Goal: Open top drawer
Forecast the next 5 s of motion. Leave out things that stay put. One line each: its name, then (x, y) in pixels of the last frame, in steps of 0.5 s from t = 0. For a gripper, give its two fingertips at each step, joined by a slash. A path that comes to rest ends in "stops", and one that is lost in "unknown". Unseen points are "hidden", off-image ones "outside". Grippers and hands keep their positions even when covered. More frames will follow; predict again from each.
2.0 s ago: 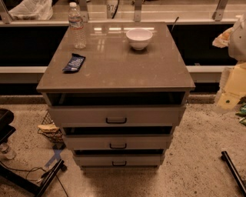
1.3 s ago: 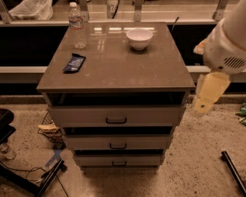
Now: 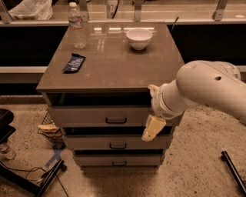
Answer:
robot gripper with yellow fingers: (149, 87)/(145, 140) (142, 93)/(139, 145) (135, 99)/(133, 150) (128, 103)/(126, 152) (125, 107)/(124, 154) (125, 107)/(124, 154) (126, 107)/(124, 154) (125, 107)/(124, 153) (125, 110)/(124, 148) (123, 121)/(123, 134) (135, 121)/(135, 125)

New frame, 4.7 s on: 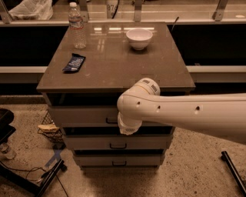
robot gripper with yellow fingers: (123, 125)/(123, 129) (140, 119)/(140, 123) (144, 119)/(144, 123) (137, 121)/(137, 131) (124, 122)/(123, 151) (122, 117)/(121, 157) (120, 113)/(119, 162) (120, 113)/(119, 162) (119, 115)/(119, 162) (118, 119)/(118, 159) (117, 125)/(117, 149)

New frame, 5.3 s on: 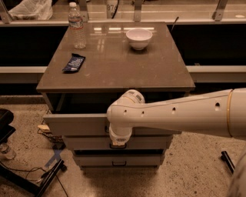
gray top drawer: (116, 115) (116, 118) (116, 119) (116, 119) (116, 120) (115, 121) (116, 123) stops
robot gripper with yellow fingers: (116, 129)/(116, 142) (116, 134)/(116, 144) (116, 135)/(116, 144) (116, 137)/(116, 144) (117, 139)/(117, 145) (118, 142)/(118, 147) (118, 145)/(118, 149) (118, 147)/(118, 152) (119, 147)/(119, 152) (123, 145)/(123, 149) (134, 127)/(134, 132)

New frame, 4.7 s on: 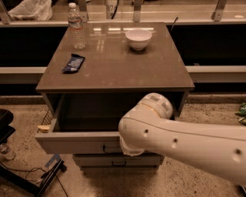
gray top drawer: (116, 124) (116, 124) (116, 124) (116, 124) (116, 124) (116, 124) (116, 124) (116, 124) (116, 125) (116, 132) (115, 139)
robot gripper with yellow fingers: (125, 144)/(125, 148) (138, 119)/(139, 124) (142, 112)/(143, 118) (142, 114)/(143, 119) (141, 115)/(142, 120) (142, 119)/(143, 124) (140, 123)/(140, 127) (138, 125)/(139, 128) (140, 128)/(141, 132) (144, 136)/(145, 140) (154, 152)/(155, 156)

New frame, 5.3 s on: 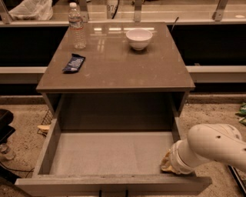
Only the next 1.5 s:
gray top drawer: (115, 145) (115, 149) (115, 149) (115, 152)
robot gripper with yellow fingers: (161, 164)/(162, 168) (163, 167)/(164, 174) (163, 162)/(163, 177) (168, 143)/(167, 192)

